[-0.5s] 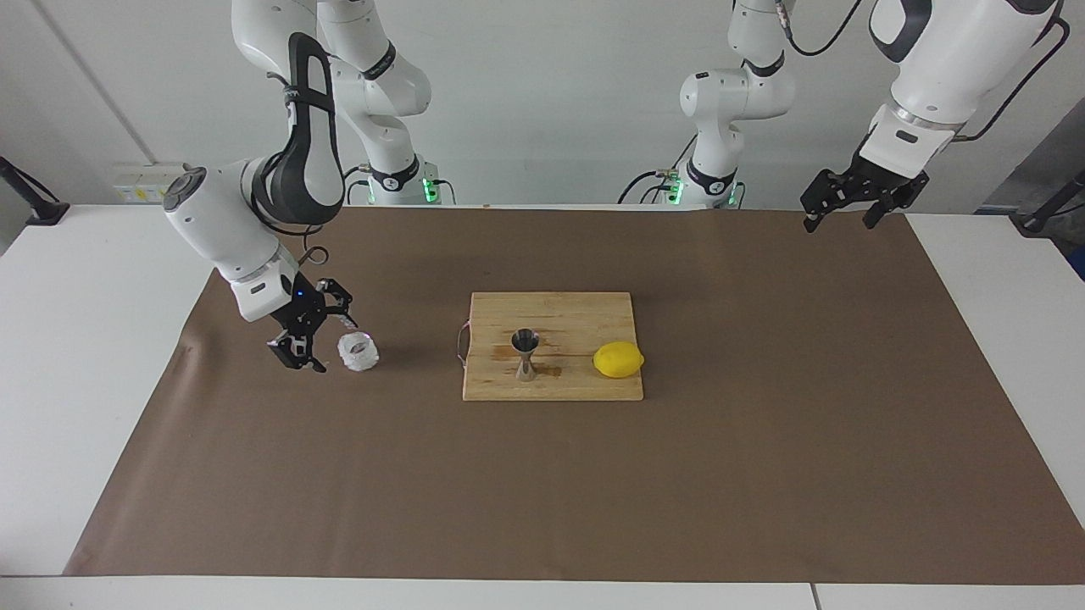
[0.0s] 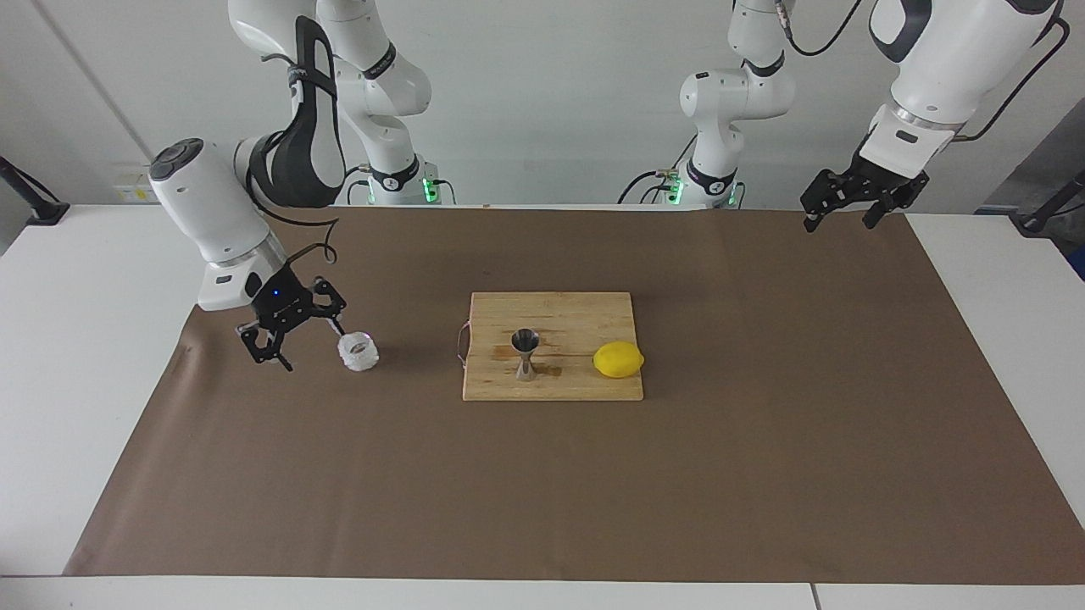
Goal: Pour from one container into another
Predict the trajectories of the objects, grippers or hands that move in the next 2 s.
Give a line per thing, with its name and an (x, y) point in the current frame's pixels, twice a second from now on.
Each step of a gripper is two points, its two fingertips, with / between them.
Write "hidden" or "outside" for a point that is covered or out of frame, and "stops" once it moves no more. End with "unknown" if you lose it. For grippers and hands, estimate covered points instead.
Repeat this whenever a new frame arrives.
robot's right gripper: (286, 358)/(340, 334) (266, 288)/(323, 286) (259, 247)/(317, 247) (261, 240)/(318, 243) (265, 240)/(322, 245)

